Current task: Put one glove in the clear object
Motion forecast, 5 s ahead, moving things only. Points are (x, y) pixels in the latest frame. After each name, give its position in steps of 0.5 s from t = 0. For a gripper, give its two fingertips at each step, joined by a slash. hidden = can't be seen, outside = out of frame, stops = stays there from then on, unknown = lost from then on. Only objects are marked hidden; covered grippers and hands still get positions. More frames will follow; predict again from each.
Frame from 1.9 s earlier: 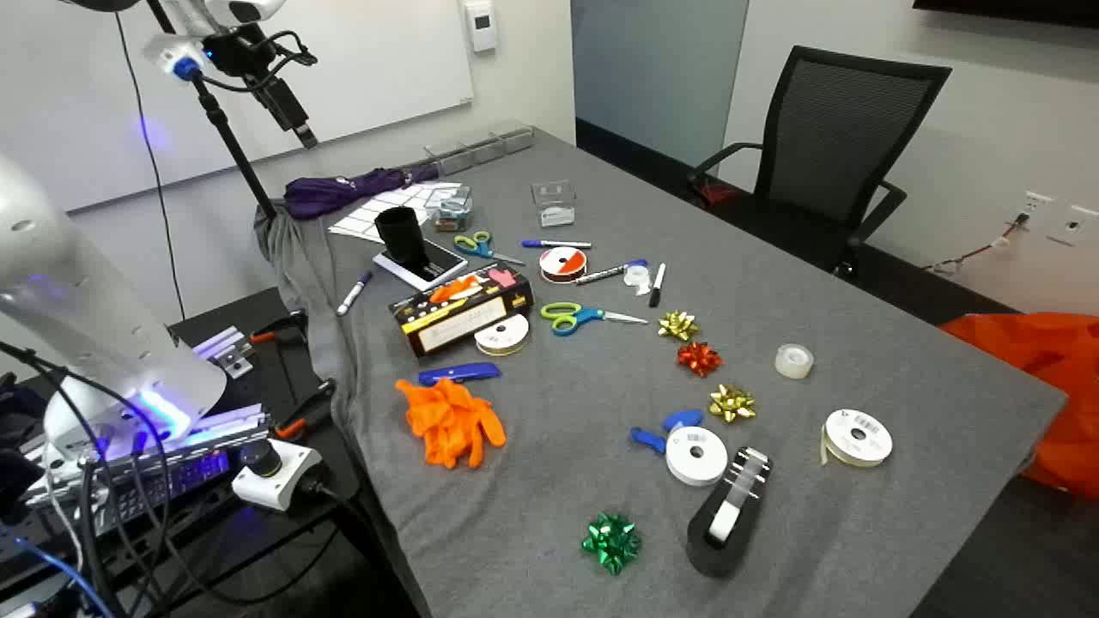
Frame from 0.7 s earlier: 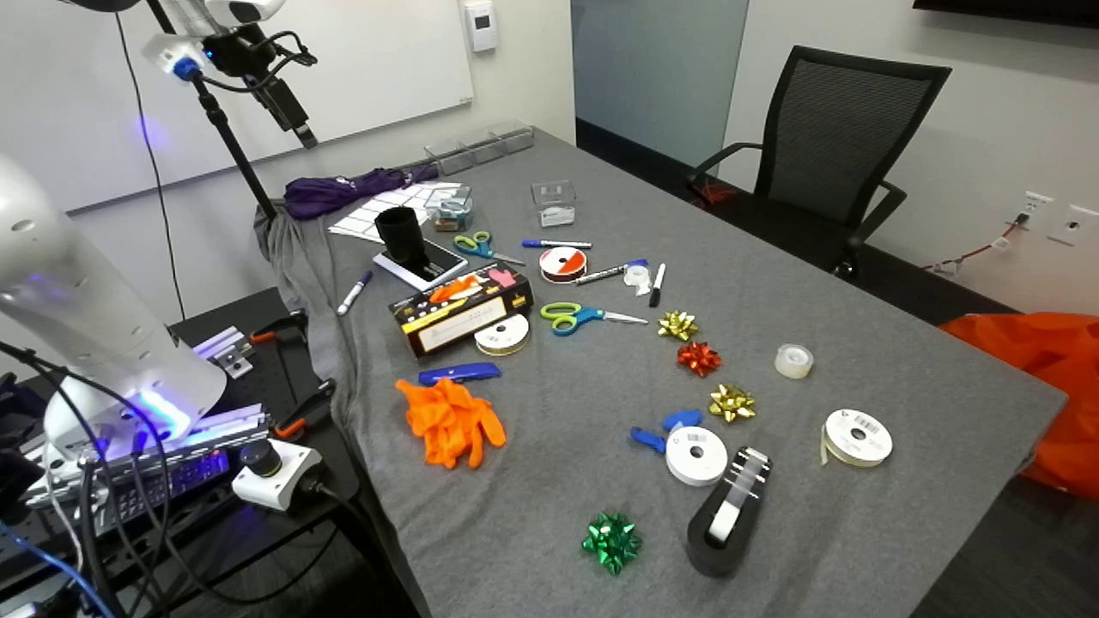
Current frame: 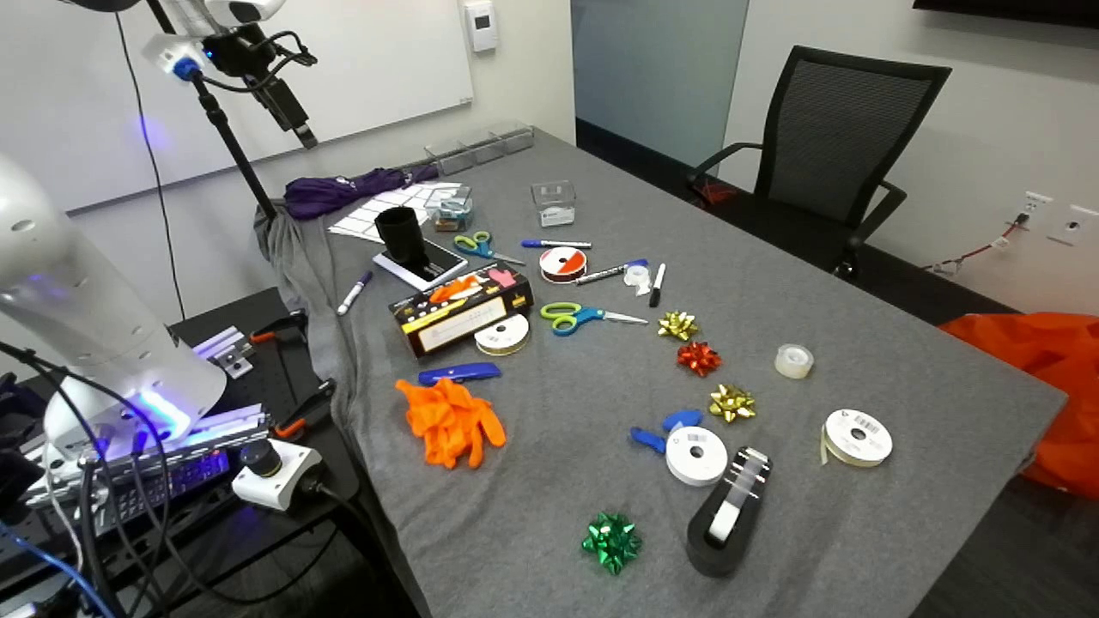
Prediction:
gripper: (313, 141)/(291, 127) (313, 141)/(291, 127) (313, 141)/(291, 127) (313, 141)/(291, 126) (317, 166)/(294, 154) (348, 189)/(316, 182) (365, 193)/(329, 190) (365, 193)/(329, 190) (366, 191)/(331, 187) (389, 197)/(364, 194) (405, 225)/(387, 223)

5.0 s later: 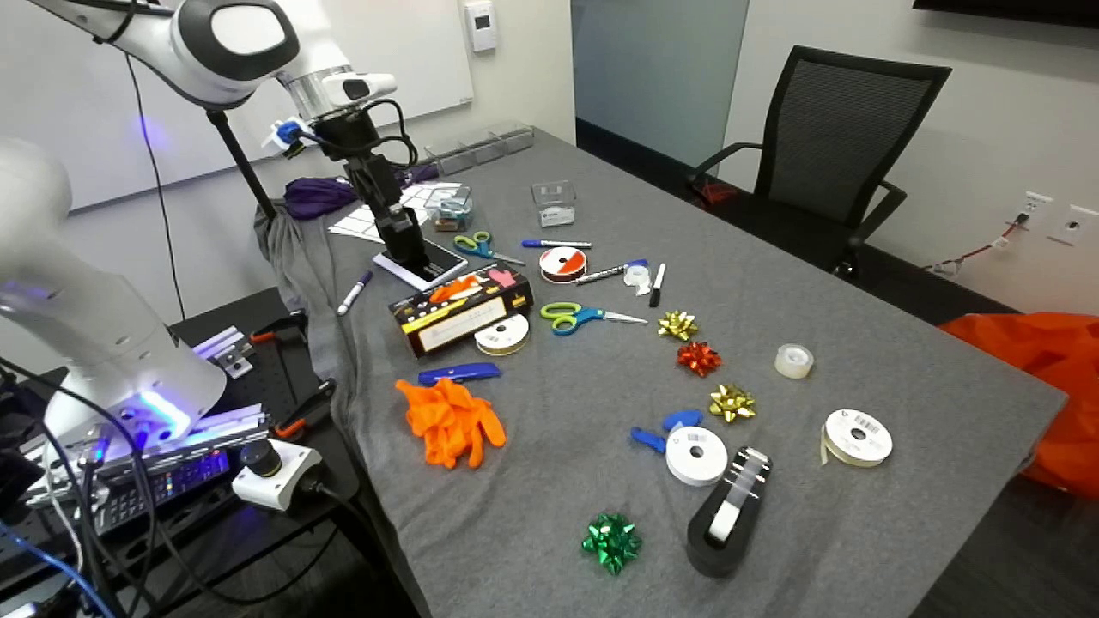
orange glove: (450, 417) (450, 417) (450, 417) (450, 417) (449, 418) (447, 419) (444, 421) (442, 421) (439, 422) (436, 412) (430, 381)
orange glove: (452, 426) (452, 426) (452, 426) (452, 426) (451, 426) (449, 427) (446, 428) (444, 428) (443, 429) (438, 420) (430, 391)
gripper: (405, 225)/(387, 223) (405, 230)/(387, 227) (417, 276)/(400, 268) (429, 340)/(407, 327) (448, 370)/(419, 364) (472, 379)/(443, 371) (461, 400)/(441, 381) (460, 395)/(451, 385) (456, 389)/(456, 388) (423, 382)/(423, 381) (427, 348)/(426, 347)

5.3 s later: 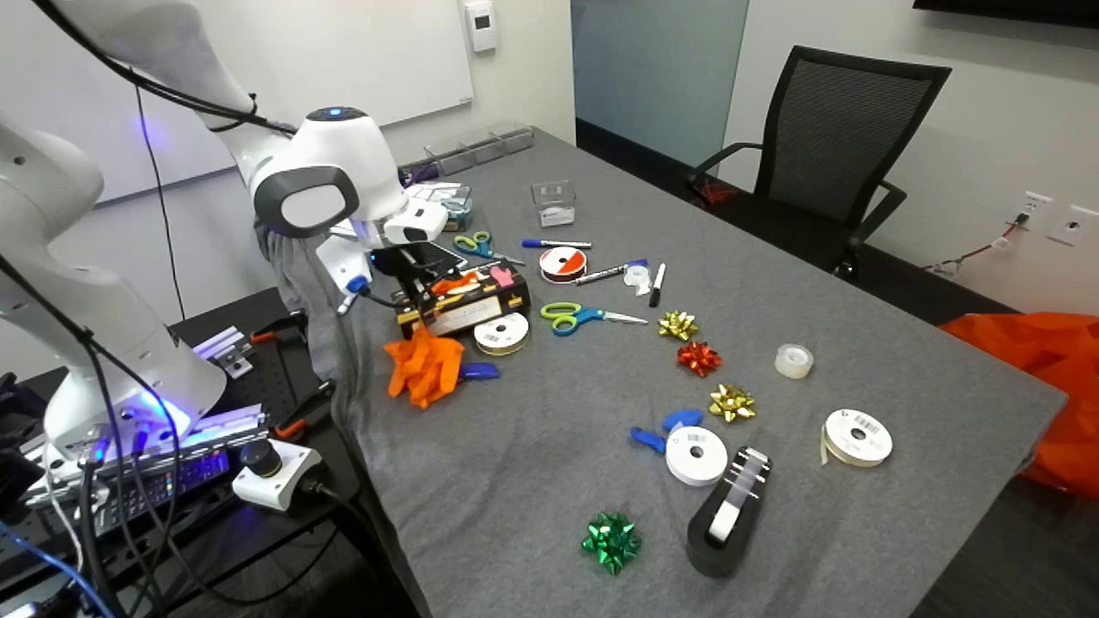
orange glove: (426, 360) (420, 327) (392, 265) (386, 215) (394, 196) (407, 165) (451, 137) (497, 129) (520, 127) (523, 133) (544, 149)
gripper: (432, 321)/(431, 320) (416, 291)/(415, 290) (371, 228)/(371, 227) (383, 172)/(383, 172) (401, 160)/(401, 159) (410, 130)/(410, 130) (460, 103)/(460, 102) (512, 96)/(512, 95) (532, 95)/(532, 94) (535, 105)/(535, 105) (555, 121)/(555, 121)

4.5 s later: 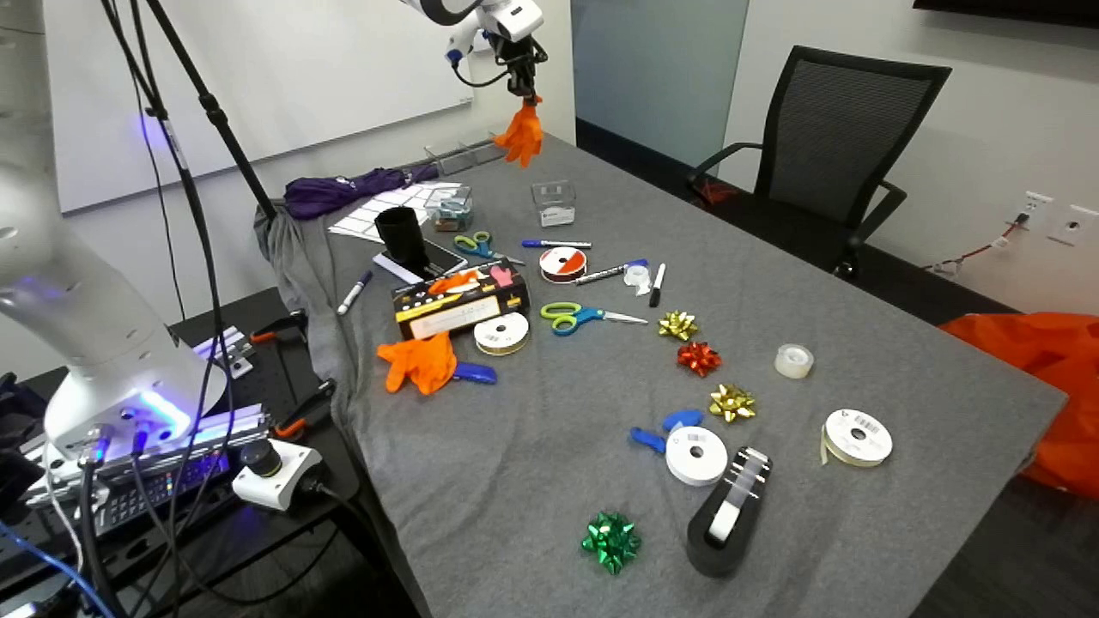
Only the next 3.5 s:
orange glove: (522, 132) (543, 148) (551, 161) (558, 174) (565, 187) stops
gripper: (534, 104)/(535, 103) (554, 121)/(554, 120) (573, 139)/(573, 139) (578, 163)/(578, 162) (567, 163)/(567, 163) (563, 181)/(562, 171) (557, 160)/(555, 137) (551, 136)/(548, 112)

